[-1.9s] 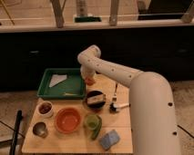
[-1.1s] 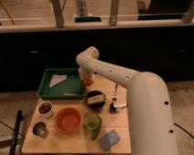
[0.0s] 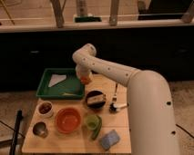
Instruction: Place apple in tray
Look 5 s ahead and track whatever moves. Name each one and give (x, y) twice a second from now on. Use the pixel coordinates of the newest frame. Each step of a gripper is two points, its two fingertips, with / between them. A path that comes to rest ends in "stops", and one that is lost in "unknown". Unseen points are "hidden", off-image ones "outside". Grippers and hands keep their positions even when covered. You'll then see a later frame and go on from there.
red apple: (85, 80) (80, 79) (76, 78) (73, 79) (72, 81) (71, 82) (71, 83) (69, 83) (70, 84) (70, 85) (69, 86)
robot's right gripper: (83, 80)/(82, 80) (77, 79)/(76, 79) (73, 79)/(72, 78) (70, 80)/(69, 80) (69, 82)/(68, 82) (69, 83)/(68, 83) (70, 84)/(66, 83) (75, 85)/(60, 83) (75, 84)/(58, 82) stops

